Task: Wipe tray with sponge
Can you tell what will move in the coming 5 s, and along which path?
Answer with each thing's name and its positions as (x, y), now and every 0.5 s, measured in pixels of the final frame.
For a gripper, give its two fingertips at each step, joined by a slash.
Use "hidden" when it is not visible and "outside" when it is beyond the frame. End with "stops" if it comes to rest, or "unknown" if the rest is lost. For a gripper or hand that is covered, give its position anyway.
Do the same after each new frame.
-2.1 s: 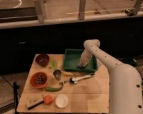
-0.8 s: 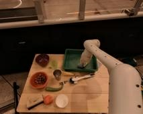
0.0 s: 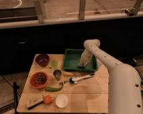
dark blue sponge: (81, 66) (81, 66) (81, 66) (81, 66) (81, 66) (81, 66) (80, 66) (81, 66) (81, 66) (77, 66) (82, 67)
robot's right gripper: (83, 66)/(82, 65) (83, 66)/(82, 65) (83, 66)/(82, 65) (83, 66)/(82, 66) (83, 66)/(82, 66) (83, 66)/(82, 66) (82, 66)/(81, 66) (85, 67)/(83, 66) (83, 64)/(82, 63) (79, 66)/(78, 66) (84, 67)/(83, 67)

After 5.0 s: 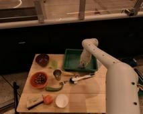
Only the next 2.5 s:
dark blue sponge: (82, 67) (79, 66) (77, 66) stops
robot's right gripper: (84, 67)/(83, 67) (83, 65)/(81, 65) (79, 66)/(78, 66) stops

